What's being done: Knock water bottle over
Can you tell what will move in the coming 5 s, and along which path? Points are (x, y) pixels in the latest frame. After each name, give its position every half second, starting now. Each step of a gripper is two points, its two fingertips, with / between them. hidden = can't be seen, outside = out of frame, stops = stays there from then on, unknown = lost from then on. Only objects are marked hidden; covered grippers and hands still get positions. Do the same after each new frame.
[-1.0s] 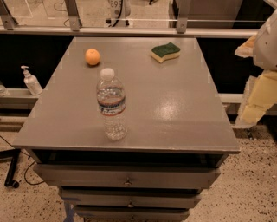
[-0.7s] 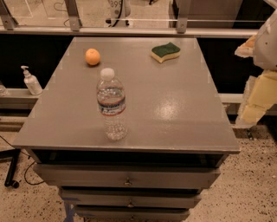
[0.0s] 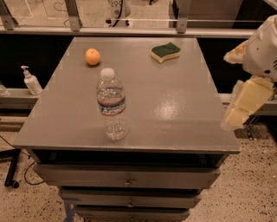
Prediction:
clear plastic water bottle: (112, 105) (112, 105) (112, 105) (112, 105) (112, 105) (109, 109) (107, 112) (118, 94) (134, 68) (129, 84) (125, 101)
white gripper with yellow fingers: (226, 127)/(225, 58) (189, 130)/(195, 70) (159, 133)/(166, 78) (132, 136)/(143, 80) (105, 135)/(121, 84) (101, 128)/(114, 91) (98, 121)/(108, 99) (111, 101)/(118, 82) (127, 76)/(130, 57) (126, 94)/(125, 75) (124, 112)/(119, 93)

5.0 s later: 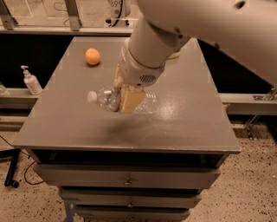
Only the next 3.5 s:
clear plastic water bottle: (125, 101) (131, 109) (139, 107) (139, 105) (140, 103) stops
white gripper with yellow fingers: (124, 112)/(119, 93) (130, 122)/(123, 100) (138, 121)/(129, 99) (144, 123)/(128, 94) (149, 126)/(127, 89) (159, 126)/(137, 81) (183, 119)/(168, 67) (201, 113)/(189, 58)

